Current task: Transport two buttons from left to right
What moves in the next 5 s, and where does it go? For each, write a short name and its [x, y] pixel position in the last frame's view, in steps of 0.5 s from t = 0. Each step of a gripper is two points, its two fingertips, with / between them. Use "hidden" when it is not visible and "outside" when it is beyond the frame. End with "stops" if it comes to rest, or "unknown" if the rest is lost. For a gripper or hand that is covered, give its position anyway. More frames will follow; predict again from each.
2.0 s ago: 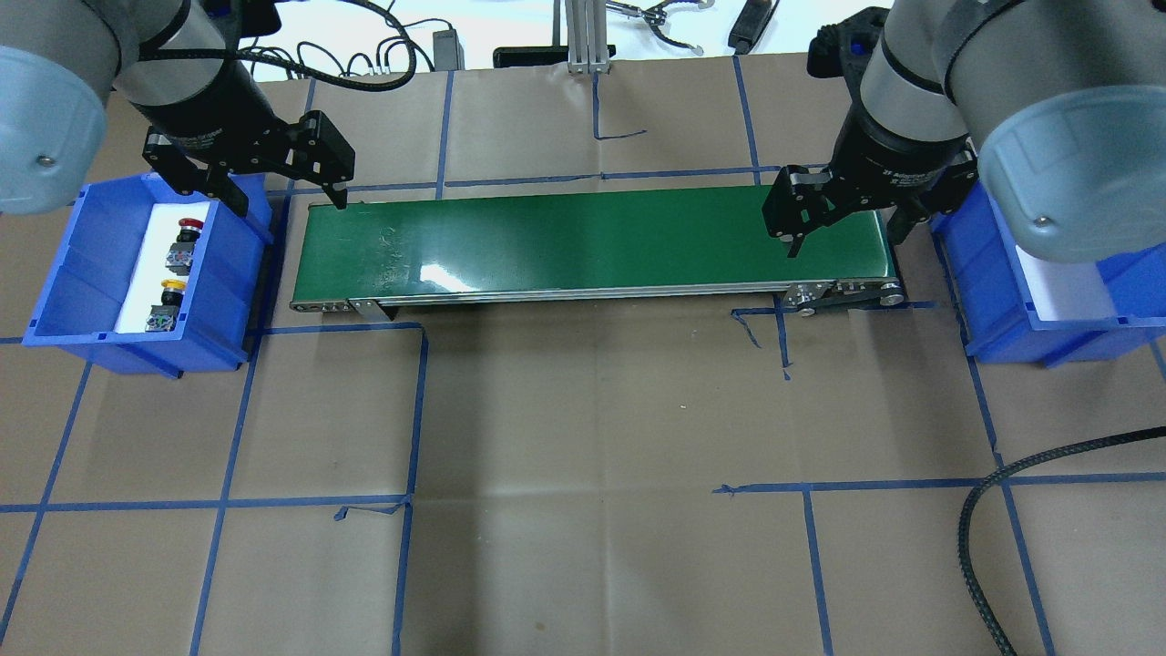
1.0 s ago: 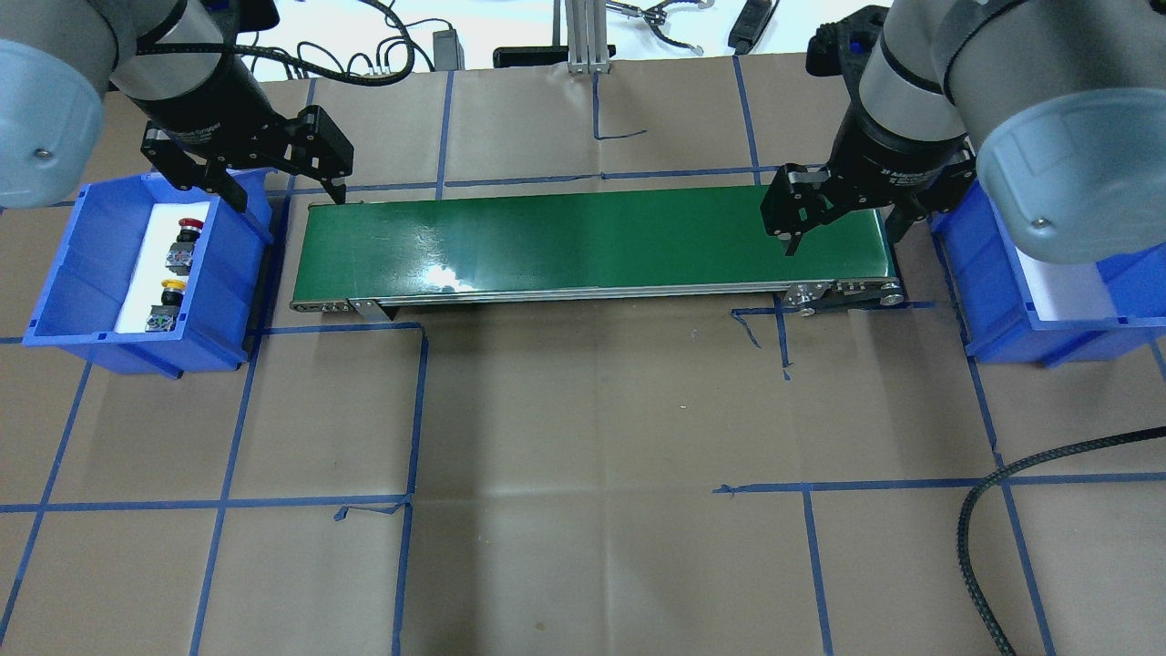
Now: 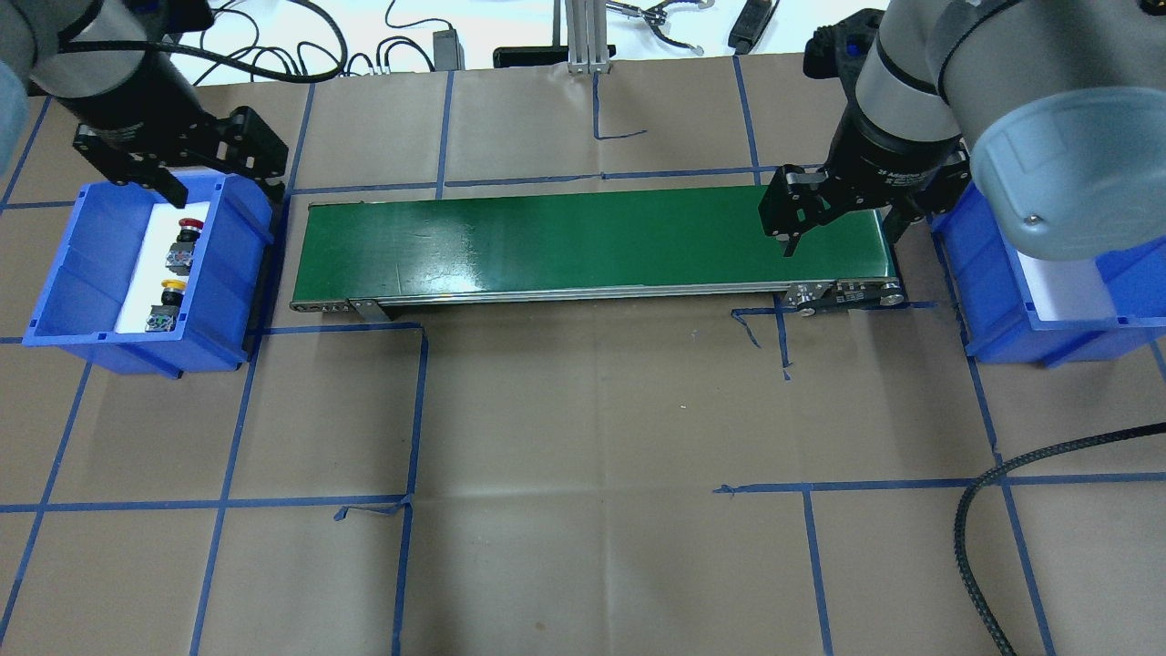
yellow-capped push button: [166, 306] [166, 306] [166, 306] [166, 306] [166, 306] [164, 305] [159, 302] [153, 298] [129, 276] [74, 228] [139, 192]
robot's left gripper: [188, 199]/[277, 195] [59, 223]/[145, 214] [28, 238]/[105, 234] [64, 241]/[132, 241] [103, 273]/[165, 274] [131, 309]/[191, 308] [140, 314]/[194, 313] [149, 309]/[179, 307] [113, 276]/[141, 274] [51, 230]/[81, 227] [141, 190]/[172, 184]

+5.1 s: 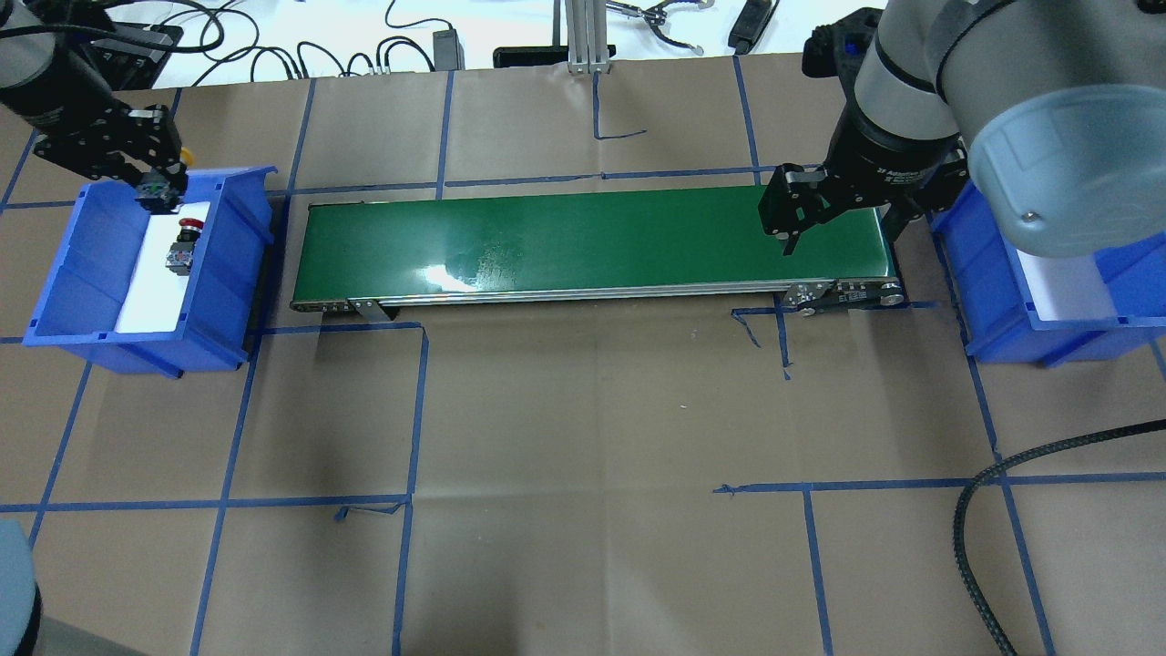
yellow-capped push button: [164, 182] [311, 191] [355, 216] [384, 235] [404, 239] [423, 238] [440, 236] [458, 236] [474, 235] [491, 234] [509, 233]
robot's left gripper: [186, 185]/[217, 178] [318, 200]/[348, 193] [362, 230]/[389, 224] [356, 239]/[394, 232] [316, 201]/[383, 188] [271, 157]/[347, 143] [183, 150]/[258, 140] [82, 178]/[154, 174] [83, 203]/[149, 200] [121, 224]/[181, 221] [151, 248]/[208, 246]

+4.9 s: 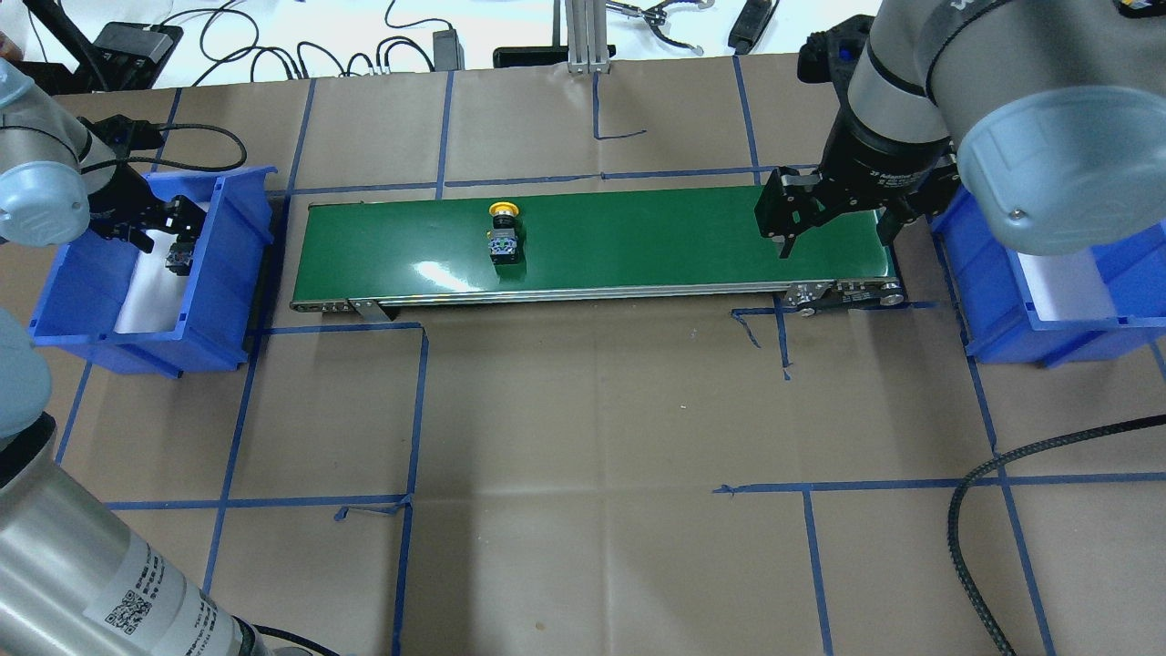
yellow-capped push button: [505, 233] [521, 233] [539, 231] [556, 231] [574, 230] [591, 229] [610, 228] [624, 227] [639, 226] [662, 226] [680, 225]
red-capped push button: [184, 246] [183, 245] [171, 239] [138, 220] [102, 199] [183, 187] [295, 186] [338, 216] [358, 239] [367, 246] [388, 246]
robot's left gripper: [146, 243]/[203, 241] [154, 249]/[208, 248] [160, 240]/[185, 239] [119, 221]/[147, 220] [87, 198]/[117, 197] [170, 184]/[199, 185] [278, 186]/[308, 186] [333, 223]/[361, 222] [351, 249]/[377, 249] [342, 241]/[380, 242] [299, 195]/[367, 196]
robot's right gripper: [784, 248]/[877, 238] [784, 248]/[877, 238] [784, 248]/[877, 237] [785, 245]/[878, 235] [783, 244]/[875, 234] [781, 239]/[872, 229] [778, 234]/[869, 225] [776, 236]/[866, 226] [776, 236]/[865, 226] [775, 235]/[865, 226] [767, 217]/[855, 208]

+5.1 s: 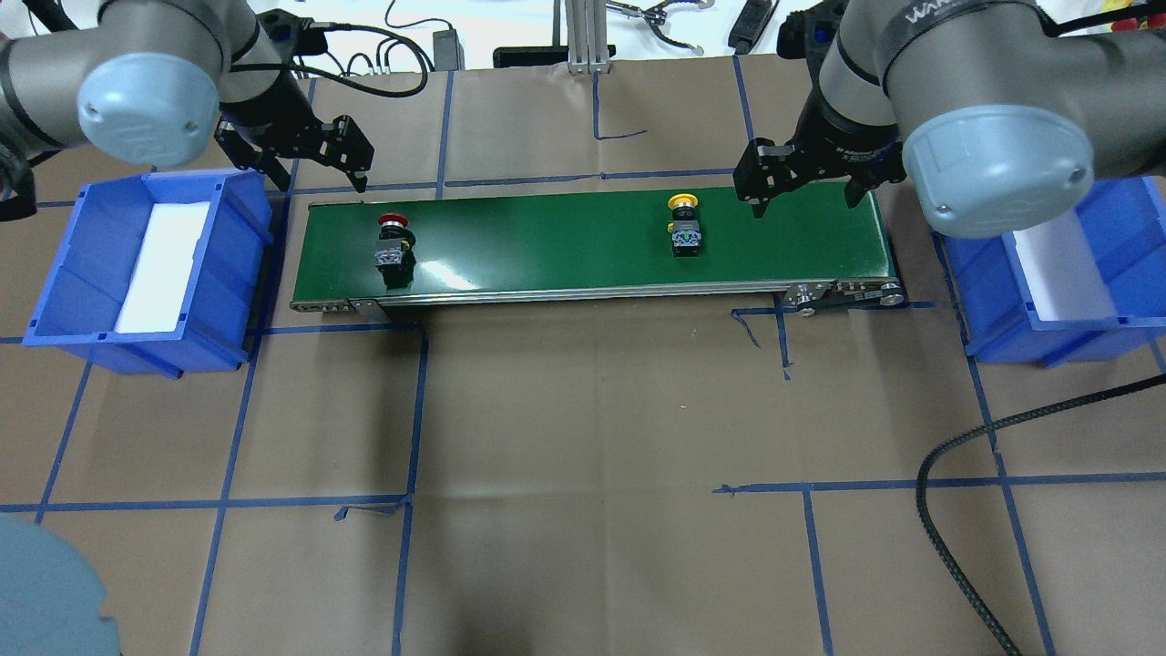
yellow-capped push button: [685, 224] [704, 224] [720, 222] [736, 222] [750, 224] [797, 191] [926, 148] [1057, 143] [1077, 197] [1070, 253] [1062, 283]
red-capped push button: [394, 246] [411, 244] [428, 242] [445, 242] [463, 241] [480, 241] [496, 240] [512, 239] [527, 239] [540, 238] [558, 236]
robot's left gripper: [286, 183]/[357, 184] [242, 185]/[324, 185] [225, 232]/[314, 233] [234, 240]/[323, 239] [244, 242]/[332, 243] stops
robot's right gripper: [758, 207]/[843, 199] [732, 178]/[806, 171] [718, 179]/[785, 172] [712, 206]/[776, 200] [724, 214]/[766, 210] [765, 185]/[789, 184] [887, 119]/[913, 117] [1038, 120]/[1064, 114] [1047, 190]/[1071, 186] [1038, 252]/[1062, 250] [1037, 279]/[1061, 278]

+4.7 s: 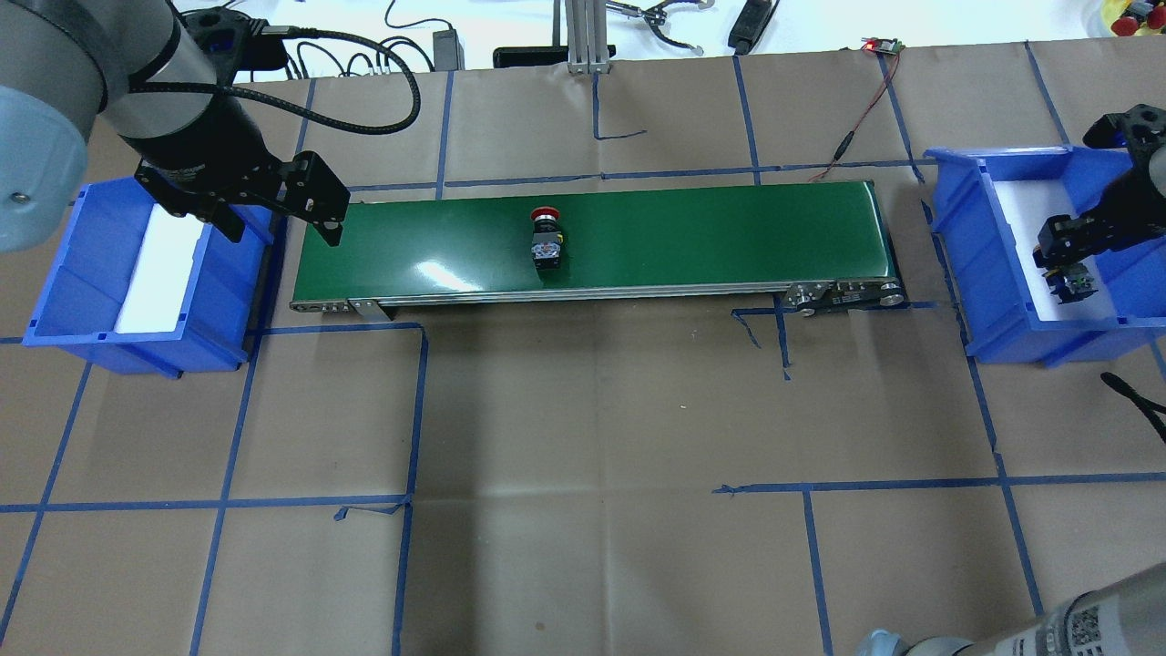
yellow-capped push button: [1068, 275] [1057, 289] stops
red-capped push button: [547, 237] [566, 236] [581, 235] [598, 235] [610, 233] [628, 233] [647, 233] [660, 231] [674, 231] [690, 230] [702, 230]
robot's right gripper: [1040, 267]/[1064, 266] [1034, 283]/[1057, 283] [1024, 285]/[1068, 283] [1051, 249]/[1123, 245] [1068, 174]/[1151, 175] [937, 122]/[1024, 133] [787, 139]/[872, 148] [759, 153]/[843, 161] [761, 163]/[845, 169] [761, 167]/[843, 173] [754, 171]/[829, 176]

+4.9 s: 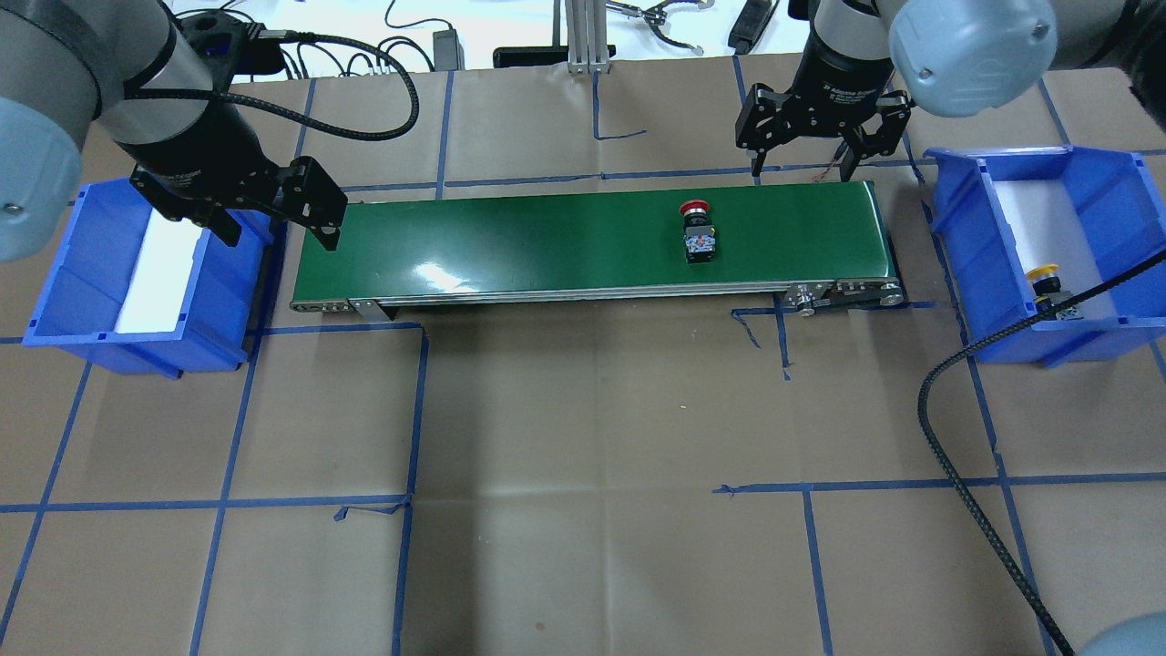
red-capped push button: [698, 230] [712, 230] [730, 230] [748, 230] [768, 227] [796, 215] [871, 162] [970, 131] [1058, 150] [1064, 184] [1048, 213]
robot's right gripper: [757, 170]/[834, 176] [747, 169]/[818, 173] [738, 187]/[804, 192] [732, 212]/[795, 216] [734, 230]/[788, 232] [774, 218]/[804, 218] [849, 160]/[883, 161] [986, 127]/[1021, 124] [1037, 152]/[1069, 148] [1039, 189]/[1071, 188] [1028, 211]/[1058, 211]

